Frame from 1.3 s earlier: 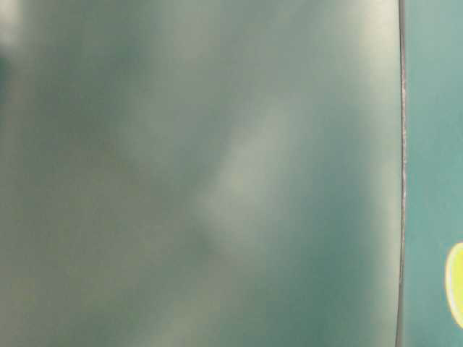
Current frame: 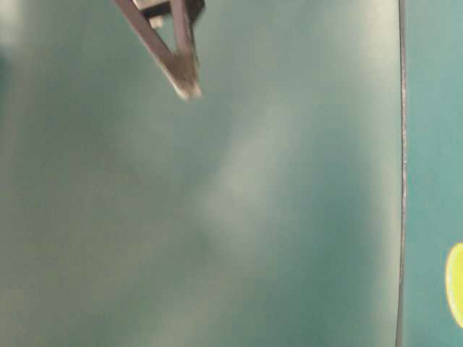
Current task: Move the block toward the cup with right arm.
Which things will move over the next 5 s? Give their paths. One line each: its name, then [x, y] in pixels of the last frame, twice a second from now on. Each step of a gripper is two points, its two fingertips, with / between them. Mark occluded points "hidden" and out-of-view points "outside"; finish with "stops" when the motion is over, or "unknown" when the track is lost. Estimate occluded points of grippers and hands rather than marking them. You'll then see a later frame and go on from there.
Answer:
robot's right gripper: [182, 89]/[187, 102] [252, 226]/[246, 215] outside/[277, 313] outside outside outside outside outside outside outside outside

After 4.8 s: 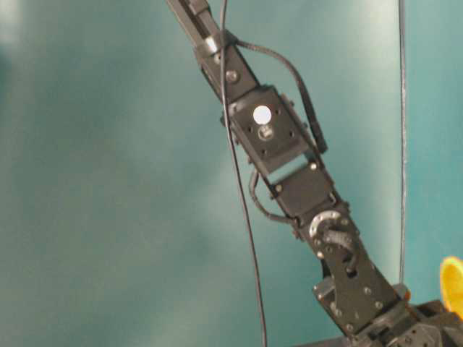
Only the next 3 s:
robot's right gripper: outside outside outside outside outside outside [364, 320]/[348, 293]

